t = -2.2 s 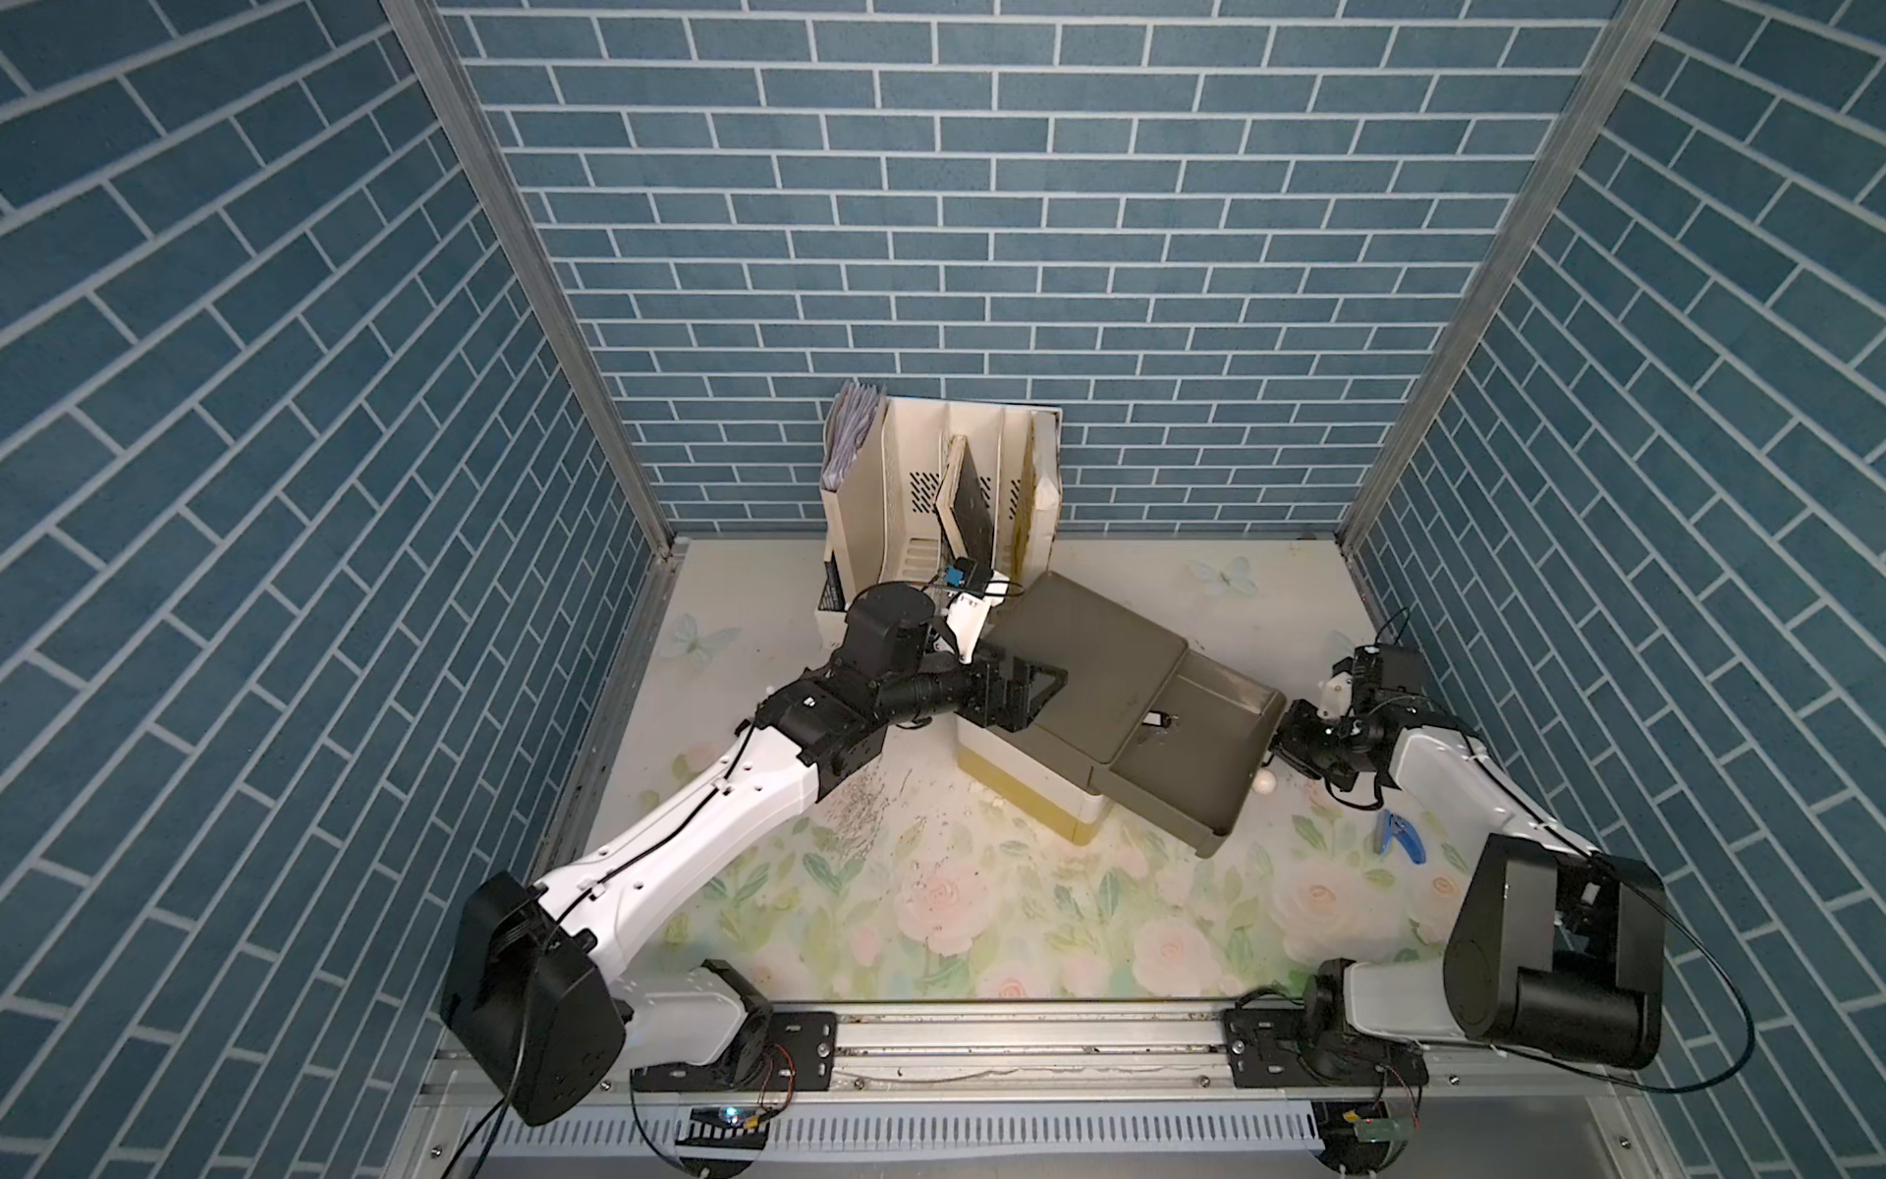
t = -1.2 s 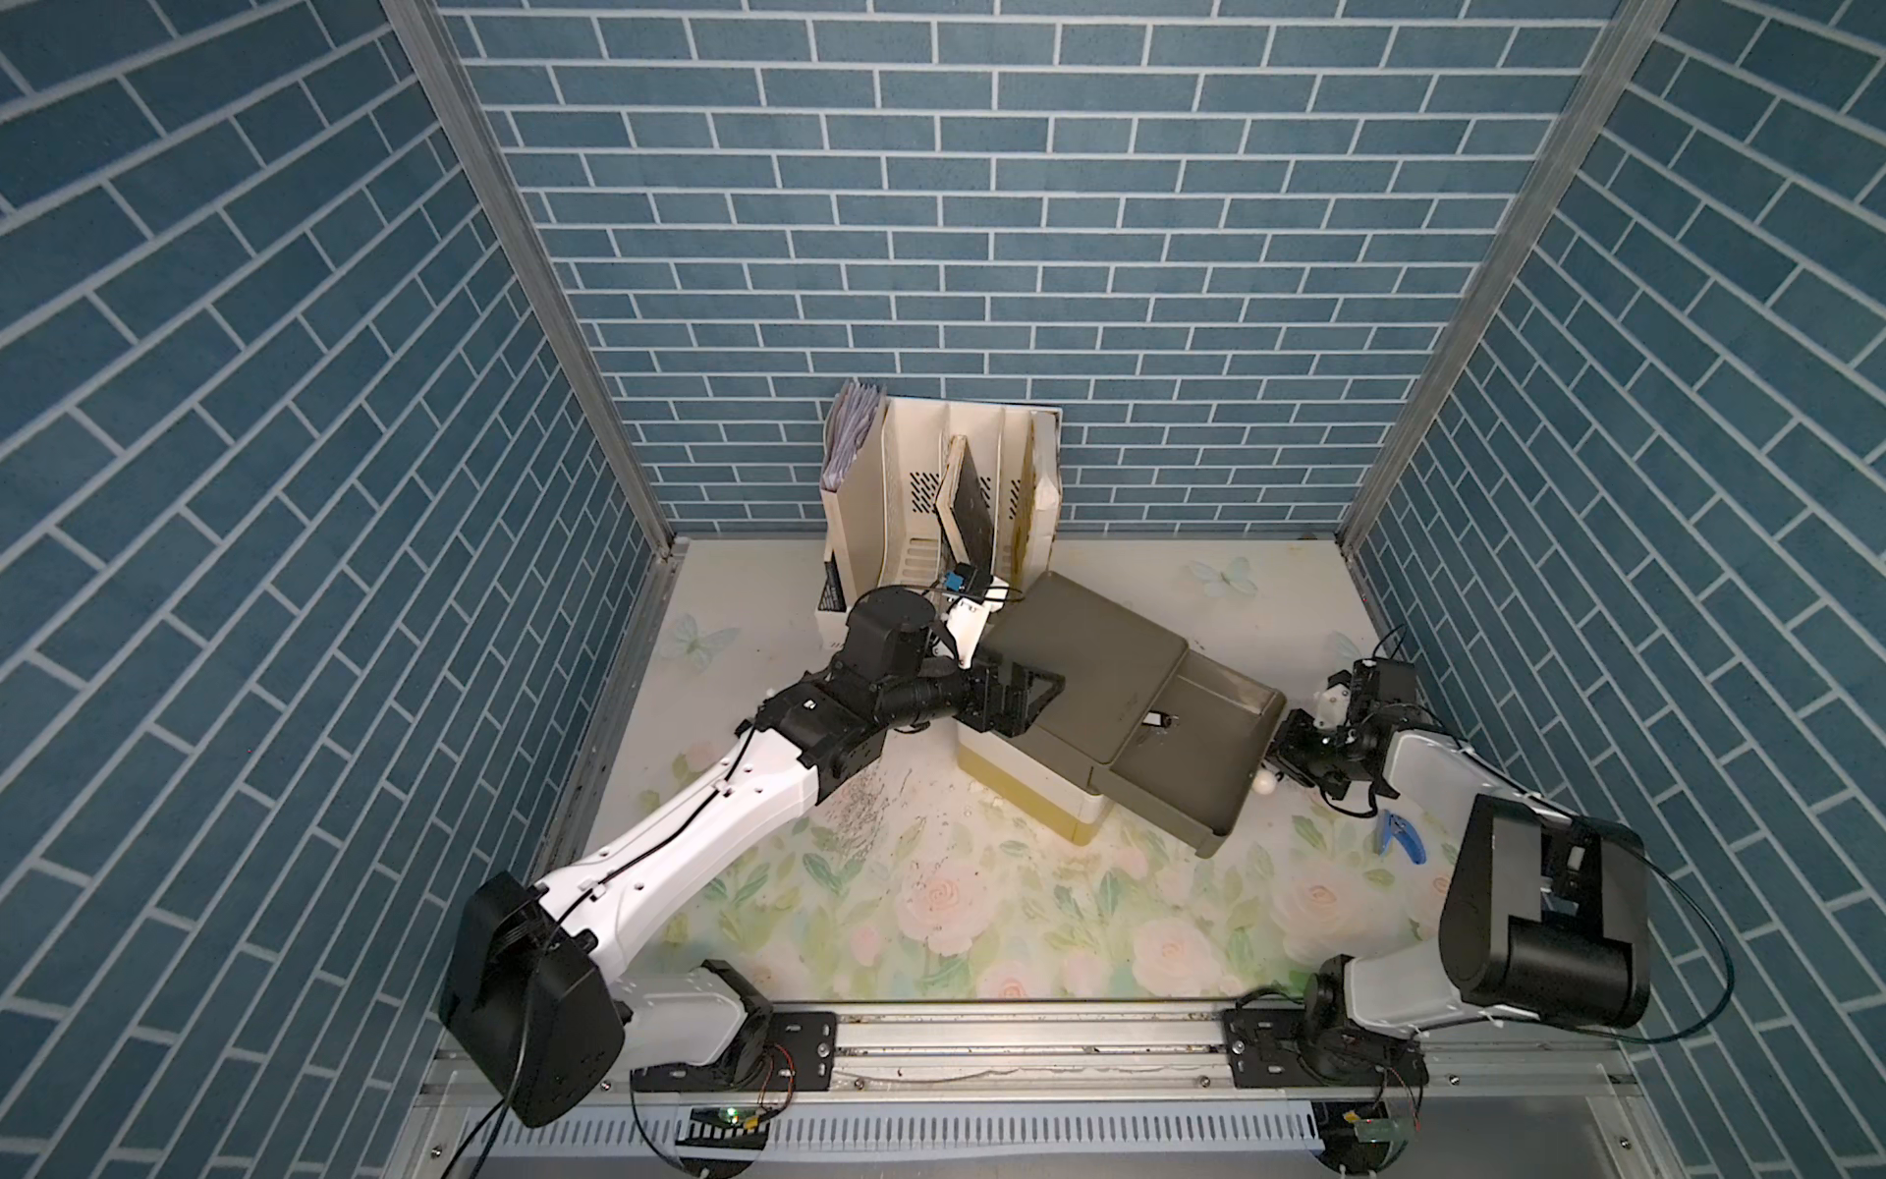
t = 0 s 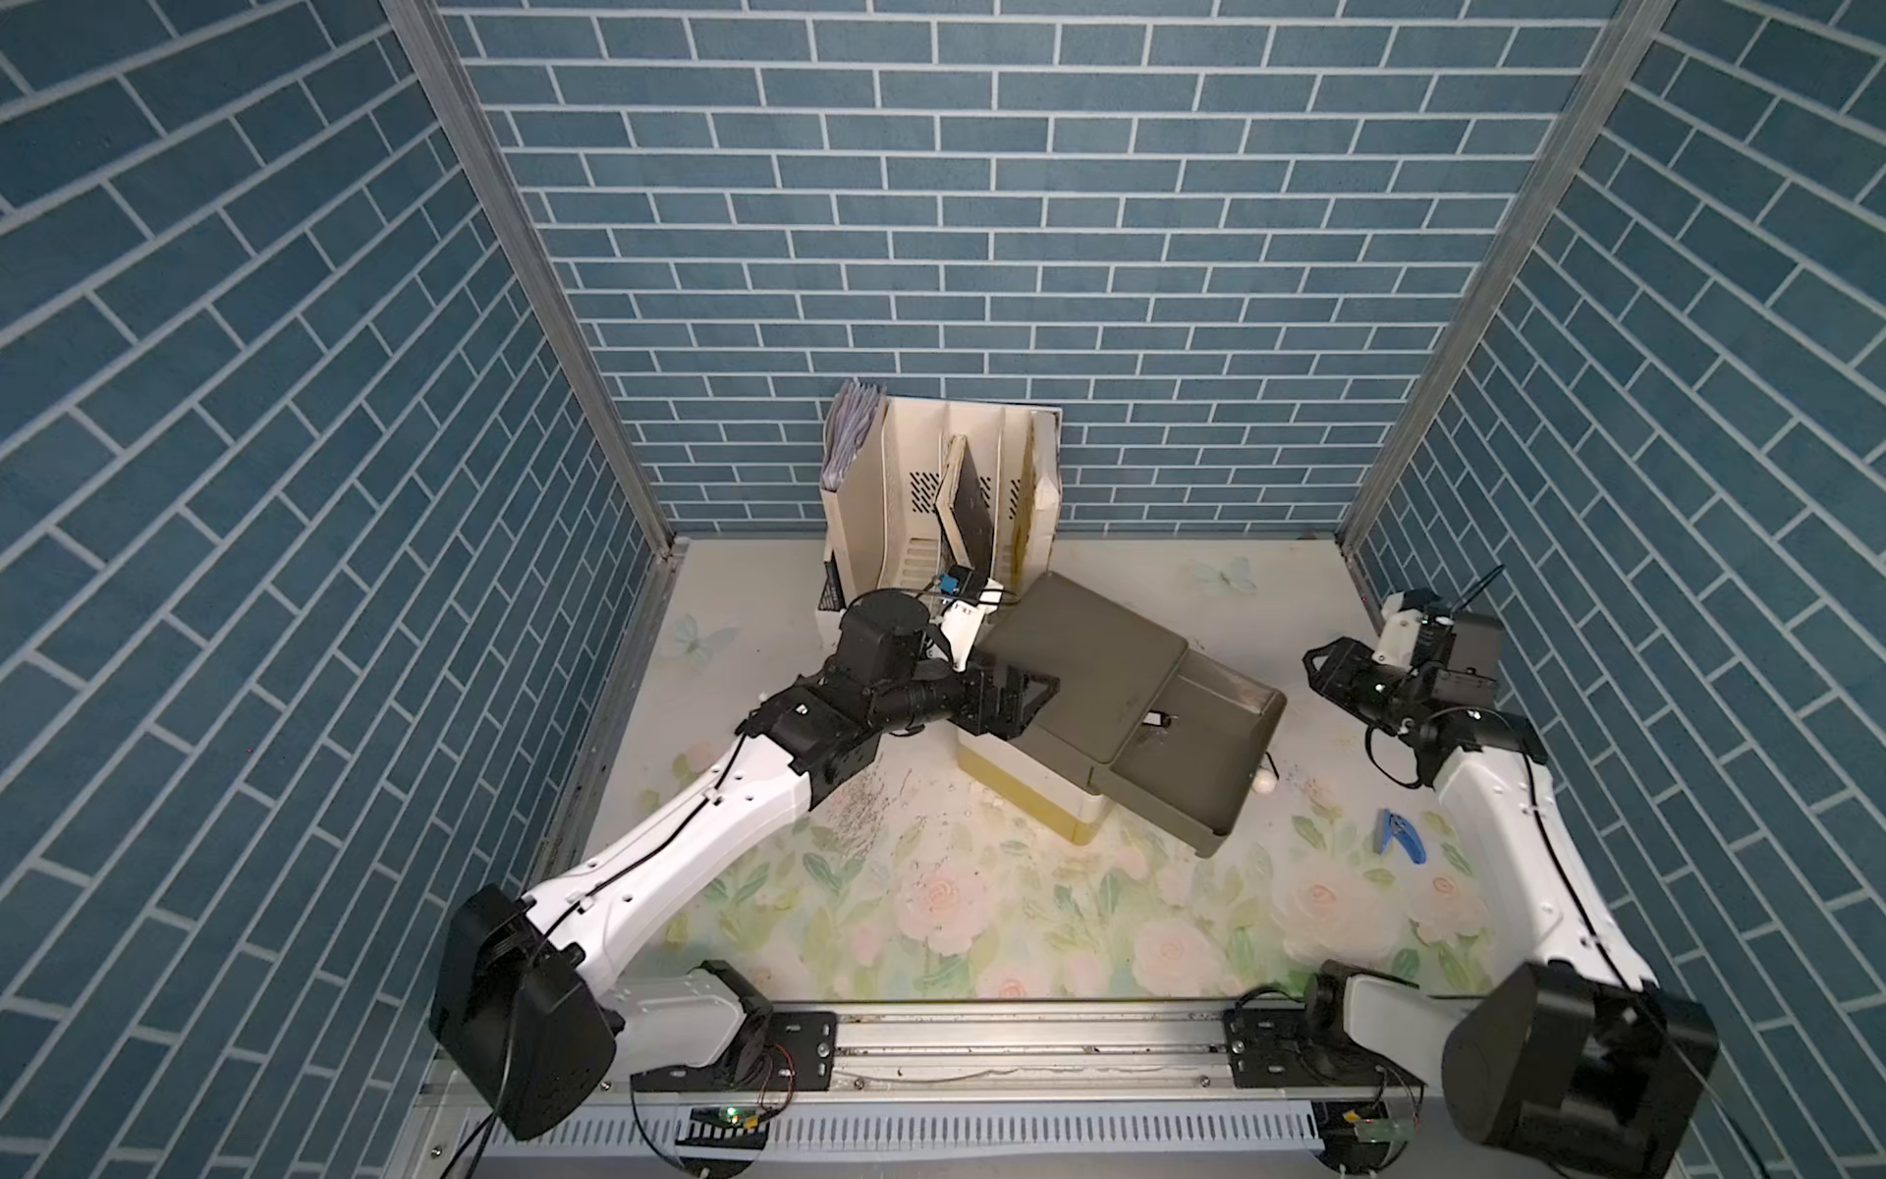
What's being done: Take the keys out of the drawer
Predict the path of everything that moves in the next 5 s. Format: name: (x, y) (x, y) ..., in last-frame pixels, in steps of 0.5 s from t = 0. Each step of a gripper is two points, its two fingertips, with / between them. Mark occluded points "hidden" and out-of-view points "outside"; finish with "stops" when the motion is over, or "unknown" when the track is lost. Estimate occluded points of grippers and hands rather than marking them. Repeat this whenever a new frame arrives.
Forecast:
robot's right gripper: (1308, 654)/(1333, 671) (1192, 622)/(1221, 628) (1182, 701)/(1212, 702) (1171, 702)/(1193, 701) (1162, 708)/(1180, 707) (1159, 717)/(1179, 716) (1160, 718)/(1175, 717) (1164, 719)/(1171, 718) (1182, 713)/(1182, 713) stops

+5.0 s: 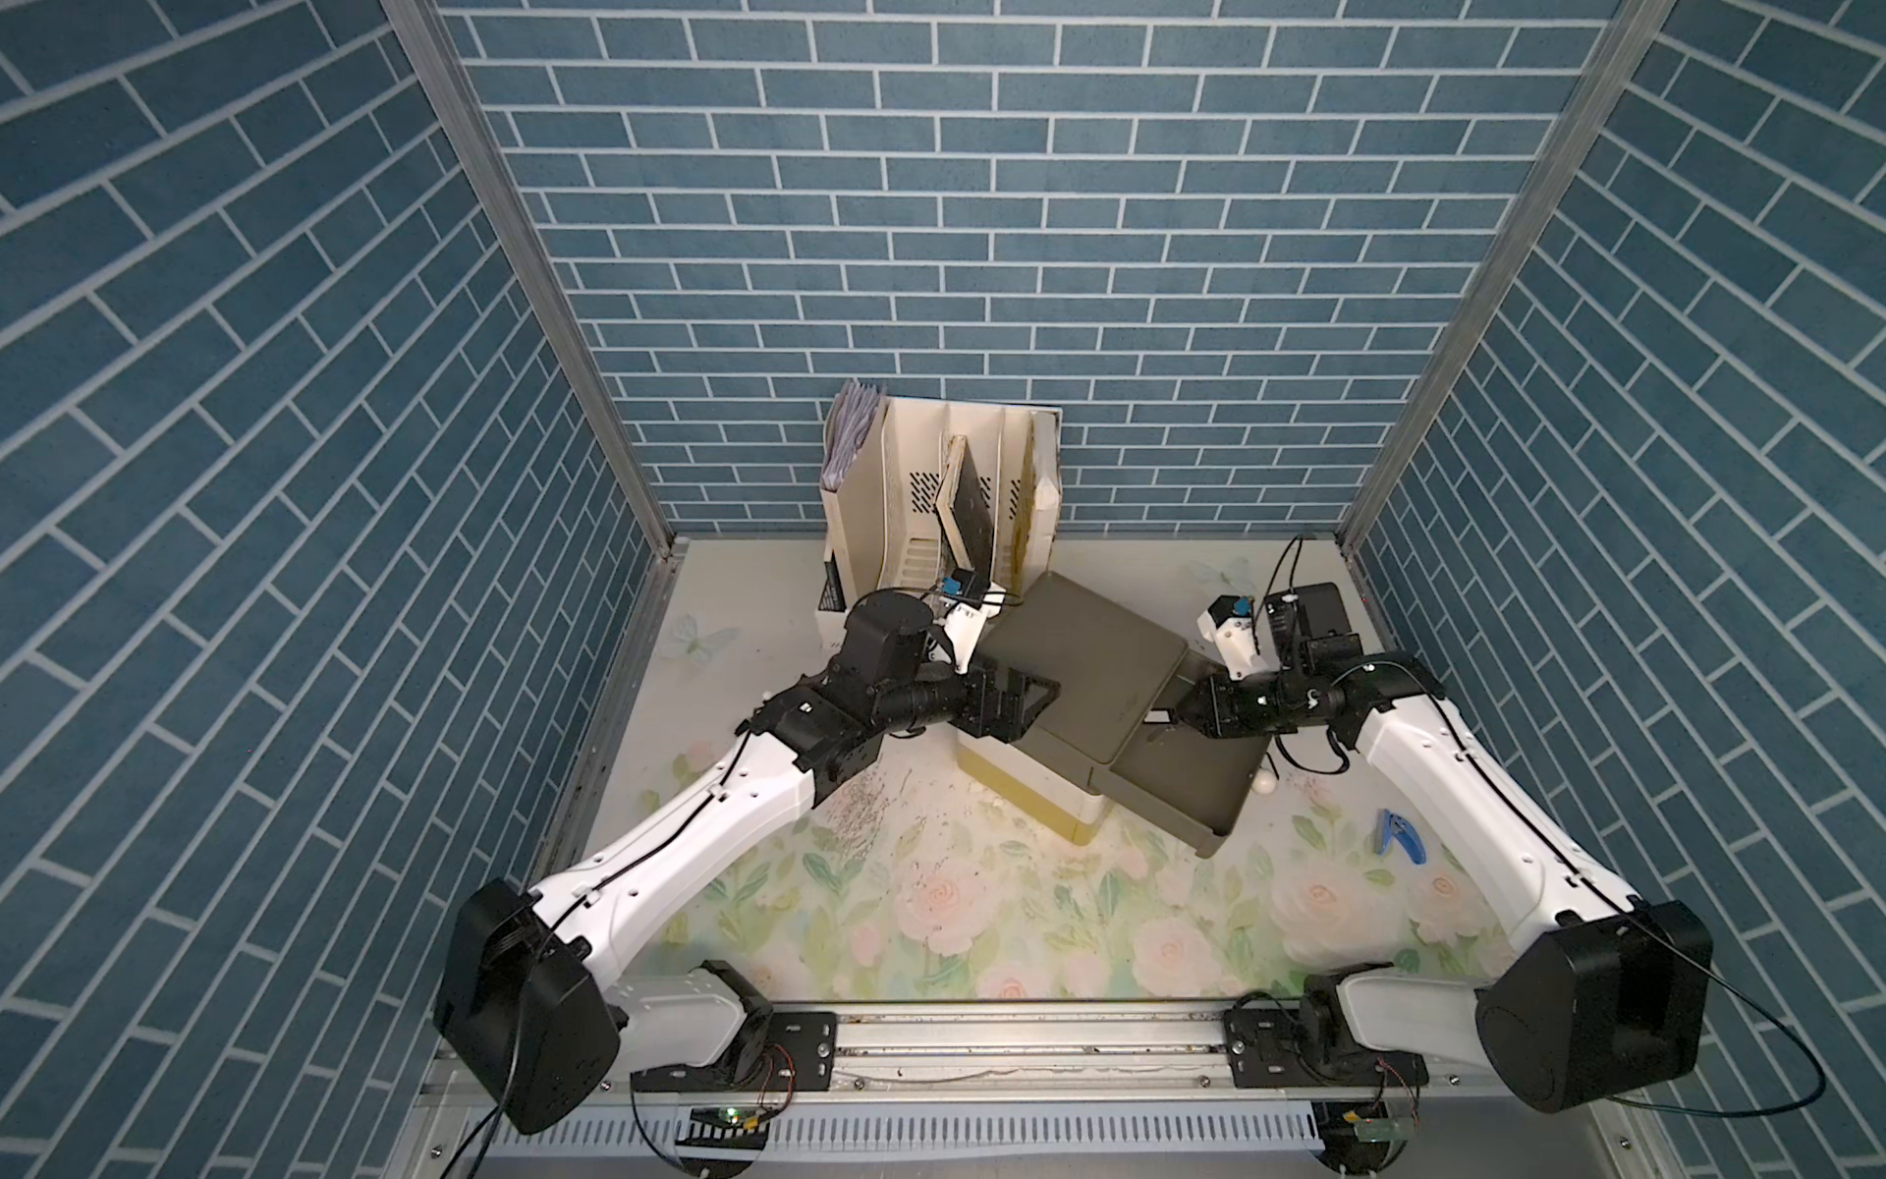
key with black tag: (1161, 716) (1161, 716) (1176, 695) (1263, 653) (1332, 661) (1324, 725) (1305, 746) (1296, 755) (1288, 764) (1288, 766) hidden
robot's right gripper: (1176, 710)/(1192, 710) (1174, 714)/(1183, 714) (1192, 698)/(1192, 698) (1278, 615)/(1279, 615) (1362, 659)/(1362, 659) (1333, 729)/(1333, 729) (1316, 746)/(1316, 746) (1307, 751)/(1307, 751) (1297, 752)/(1308, 764) (1303, 728)/(1317, 742) (1262, 743)/(1276, 756)

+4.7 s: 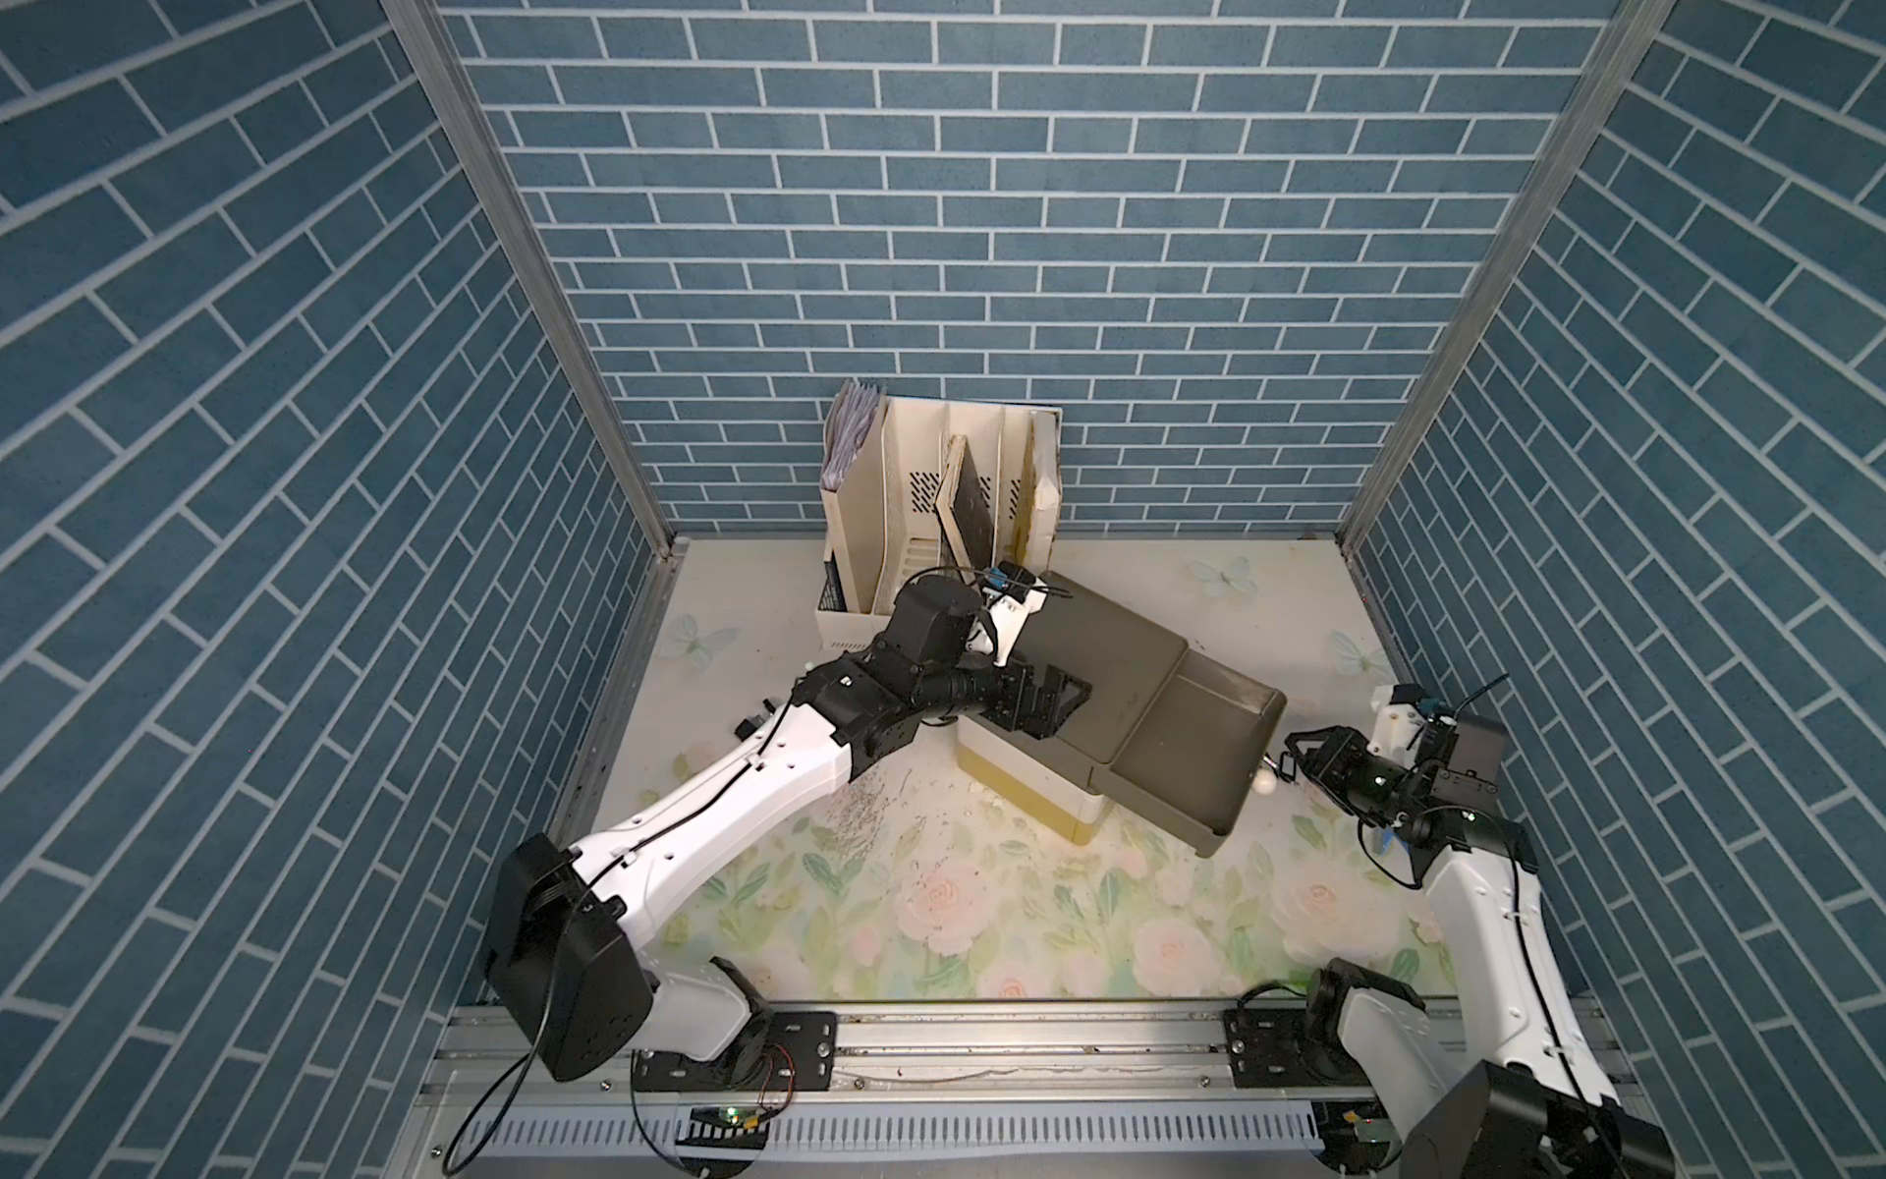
dark grey drawer: (1190, 746) (1176, 740) (1146, 725) (1110, 706) (1086, 692) stops
robot's right gripper: (1290, 736)/(1304, 750) (1250, 742)/(1264, 755) (1222, 728)/(1235, 740) (1183, 712)/(1196, 722) (1154, 694)/(1168, 704) (1152, 692)/(1167, 702) (1158, 703)/(1173, 713) (1196, 727)/(1211, 742) (1158, 775)/(1169, 789) (1149, 760)/(1159, 773) (1143, 755)/(1152, 768)

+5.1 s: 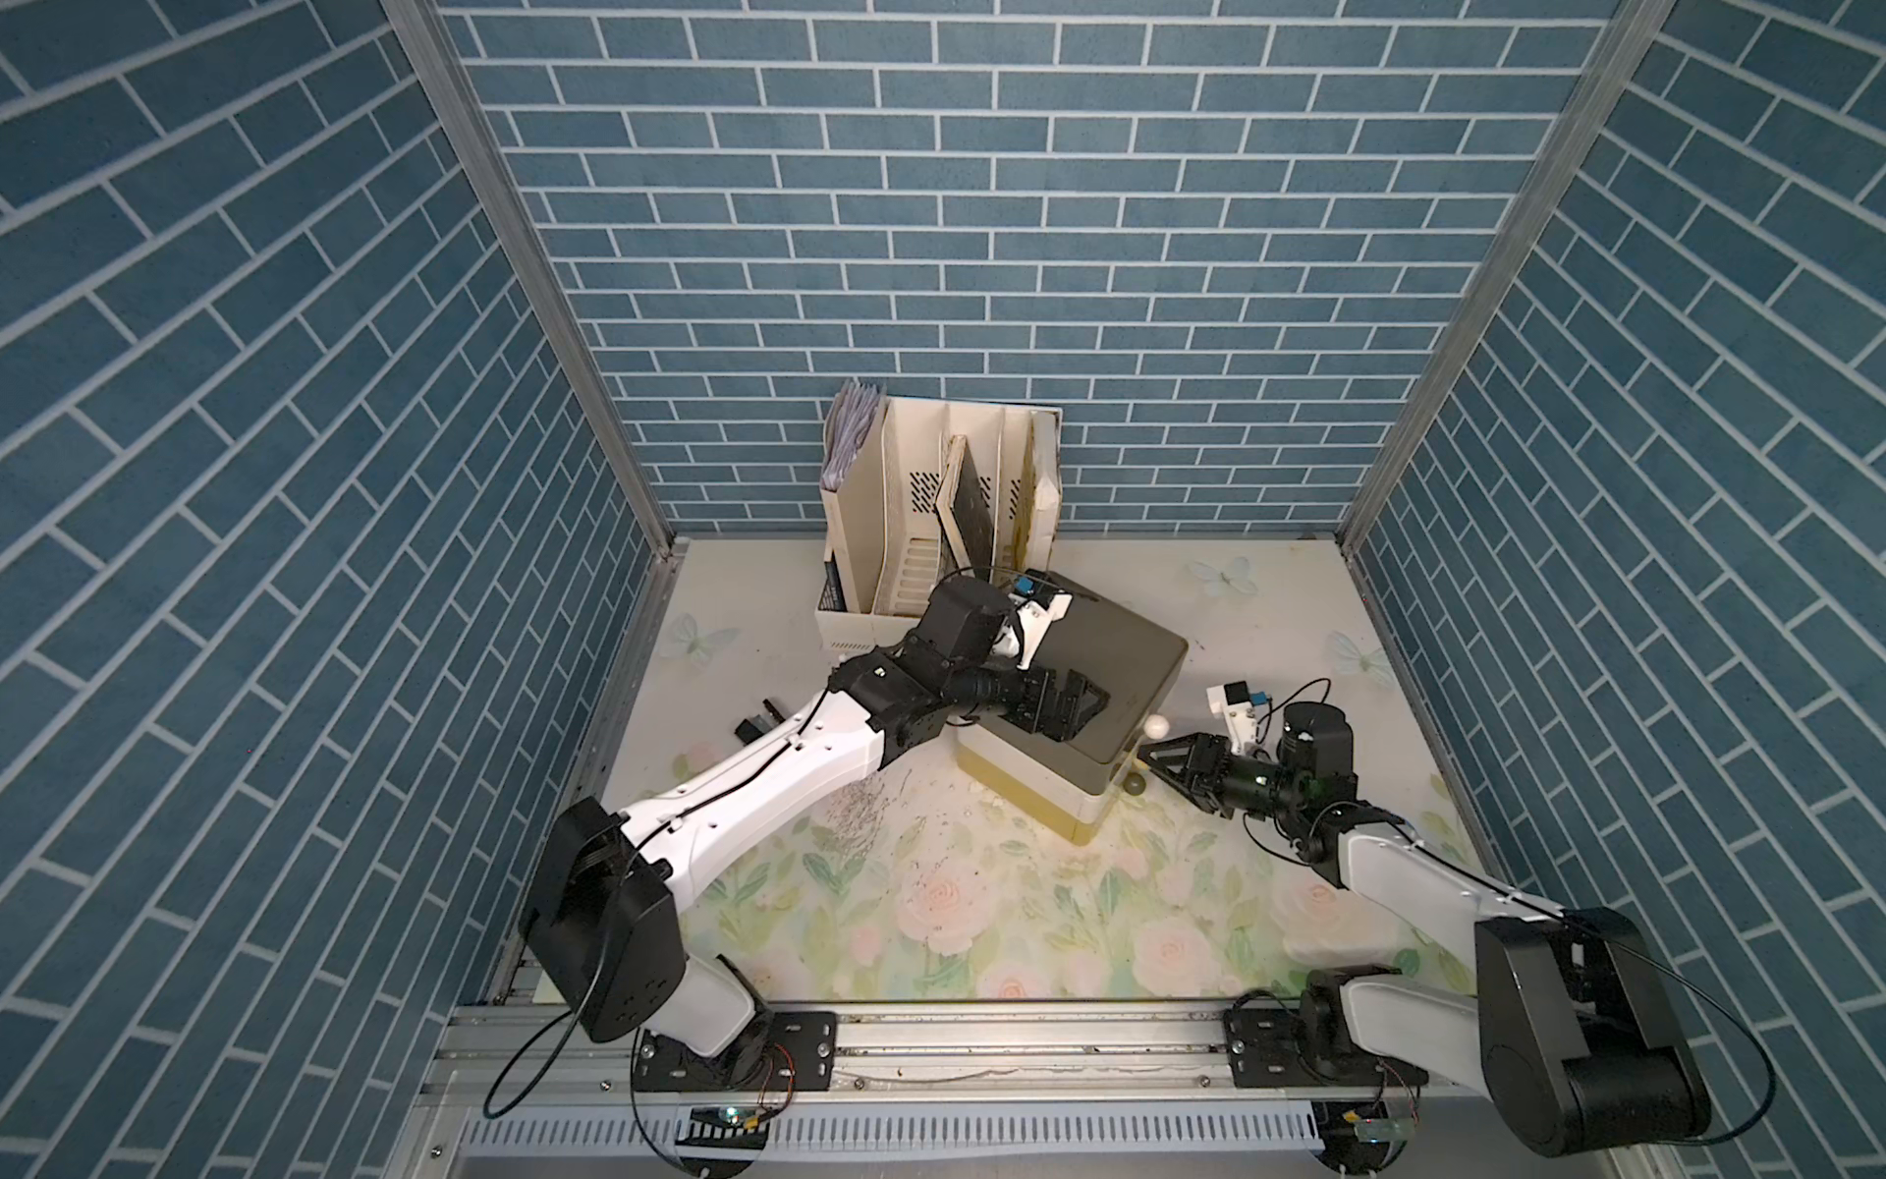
white drawer: (1073, 722) (1077, 724) (1100, 736) (1139, 756) (1146, 760) (1146, 760) (1152, 764) (1164, 771) (1175, 776) stops
key with red and white tag: hidden hidden hidden (1140, 769) (1140, 769) (1140, 769) (1146, 771) (1158, 779) (1169, 783) stops
robot's right gripper: (1142, 751)/(1151, 763) (1142, 750)/(1147, 758) (1176, 763)/(1181, 771) (1216, 786)/(1224, 795) (1214, 727)/(1230, 737) (1166, 732)/(1179, 735) (1185, 768)/(1201, 768) (1197, 782)/(1216, 780) (1211, 803)/(1231, 797) (1211, 822)/(1234, 814) (1216, 841)/(1240, 834)

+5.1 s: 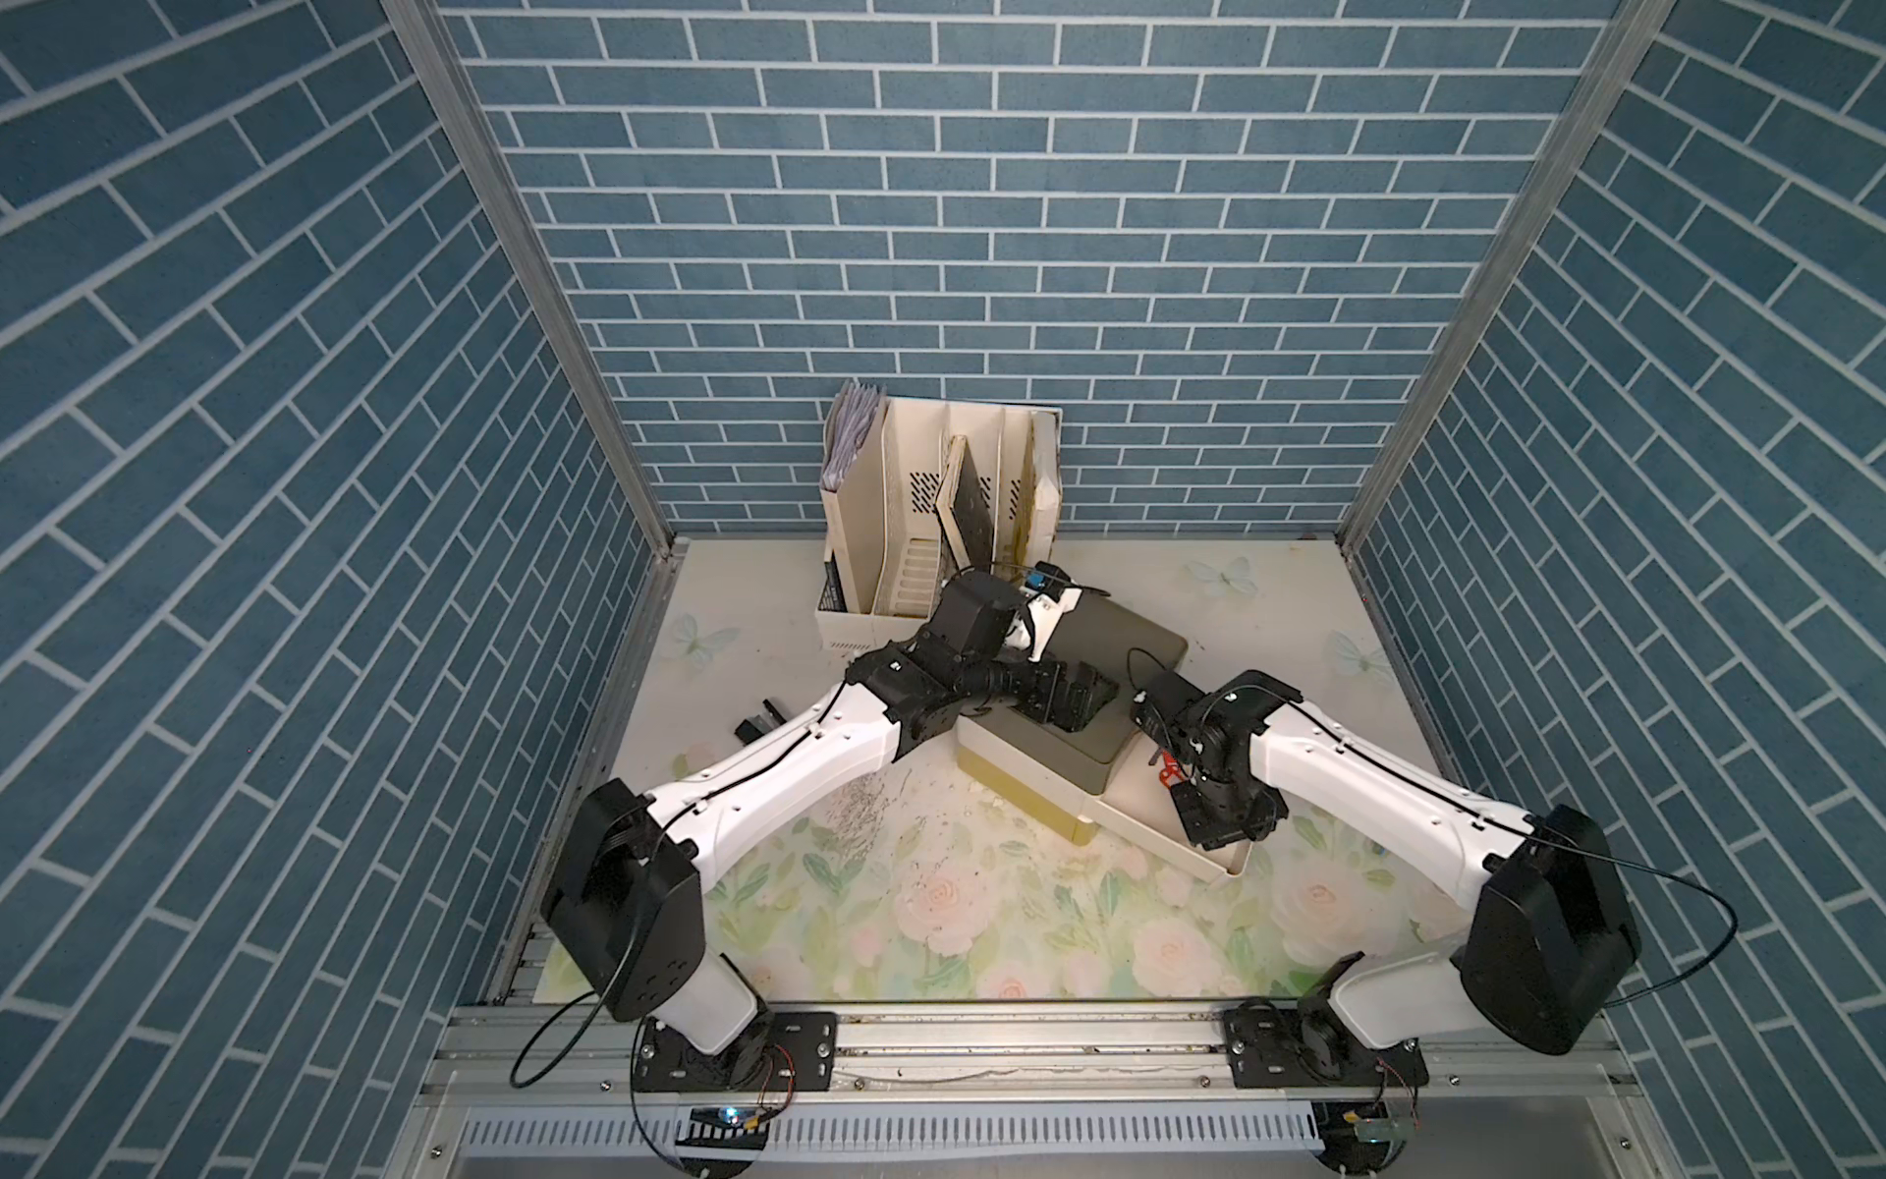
robot's right gripper: (1214, 839)/(1239, 833) (1238, 770)/(1259, 774) (1241, 763)/(1262, 763) (1237, 778)/(1258, 778) (1212, 773)/(1236, 771) (1238, 795)/(1263, 792) (1222, 782)/(1247, 782) (1202, 745)/(1223, 751) (1176, 728)/(1194, 733) (1168, 735)/(1193, 741) (1162, 740)/(1187, 745)

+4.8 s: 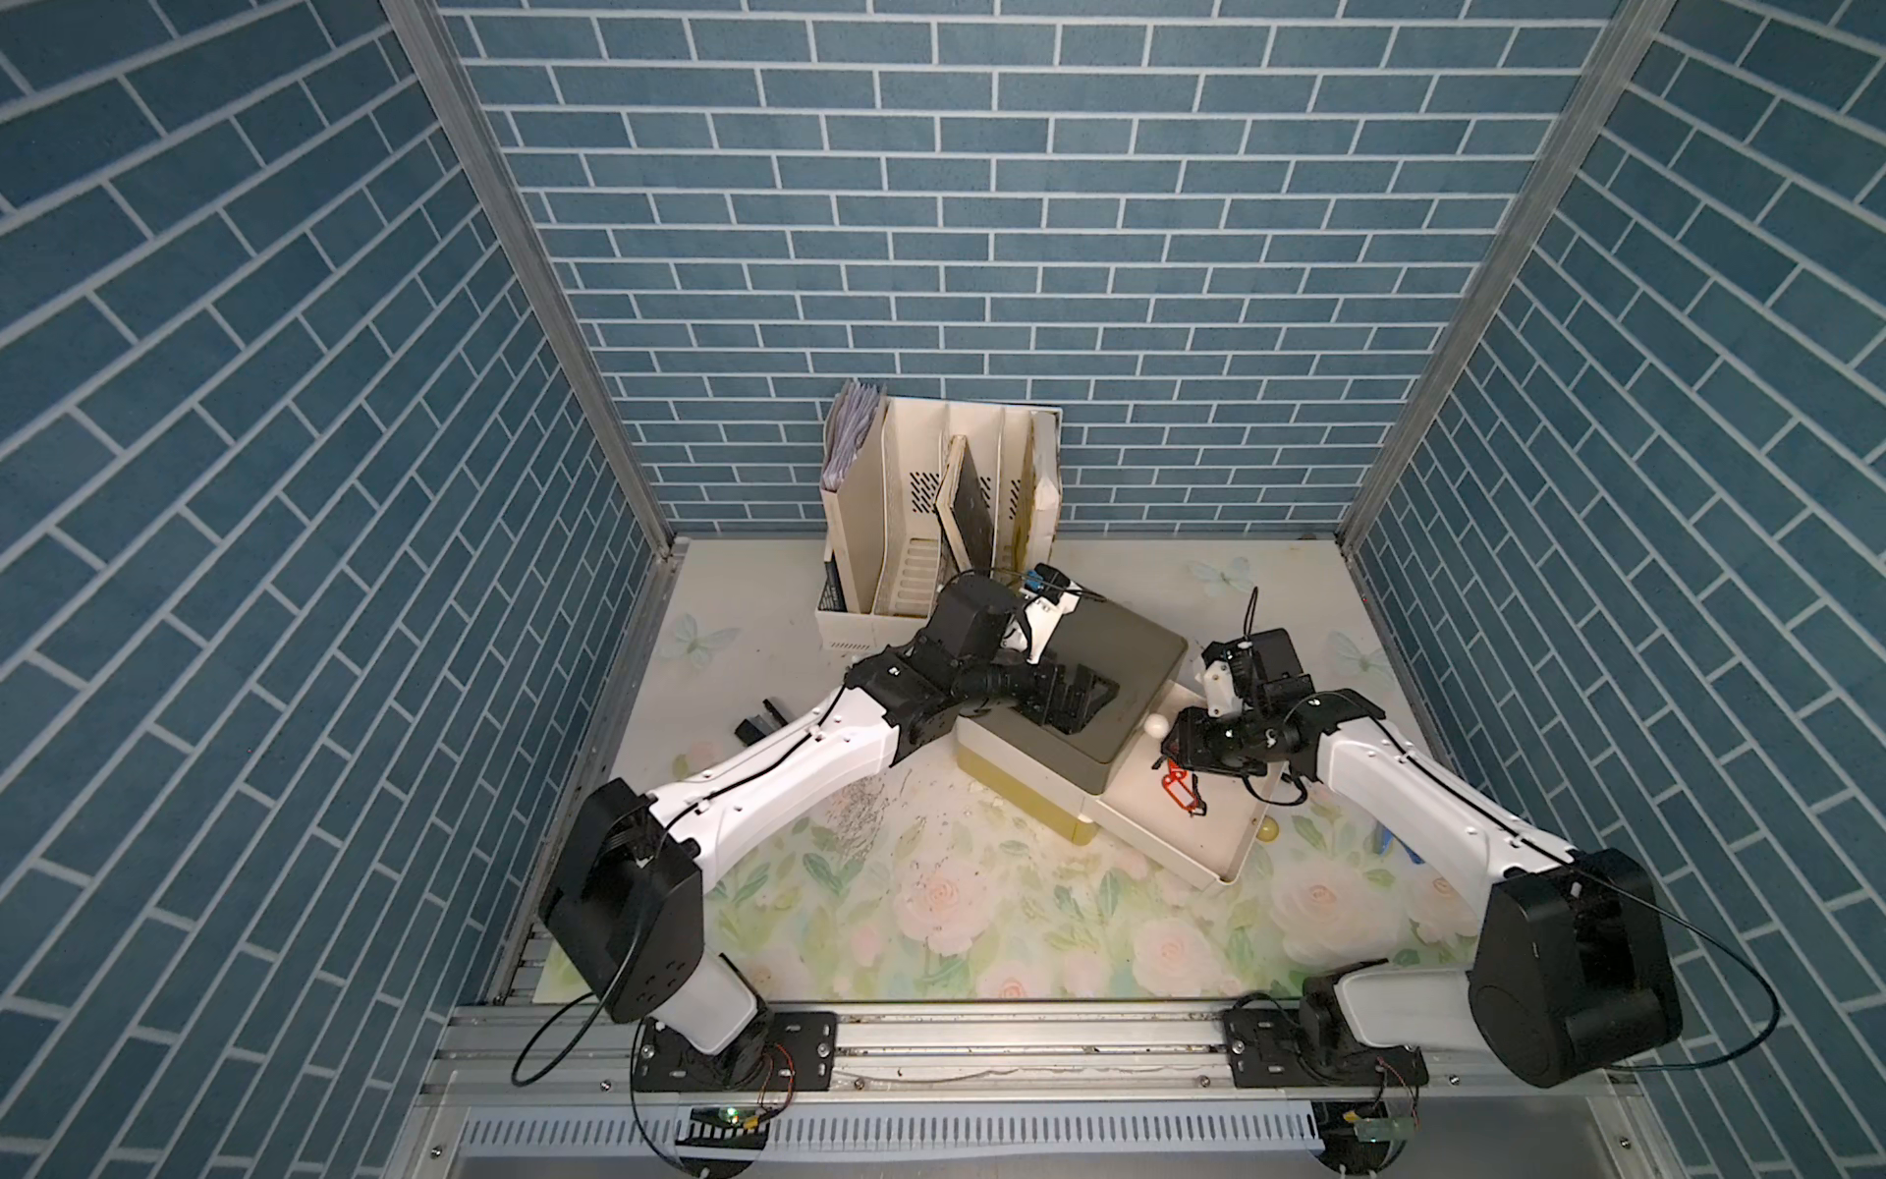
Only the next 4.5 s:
key with solid red tag: (1170, 755) (1174, 761) (1177, 762) (1185, 736) (1242, 678) (1294, 690) (1266, 682) (1236, 689) (1245, 697) (1254, 699)
robot's right gripper: (1163, 745)/(1188, 750) (1160, 734)/(1182, 738) (1179, 736)/(1183, 737) (1190, 720)/(1190, 720) (1249, 646)/(1250, 647) (1324, 664)/(1324, 664) (1278, 657)/(1278, 657) (1244, 672)/(1244, 672) (1265, 680)/(1265, 680) (1273, 678)/(1273, 678)

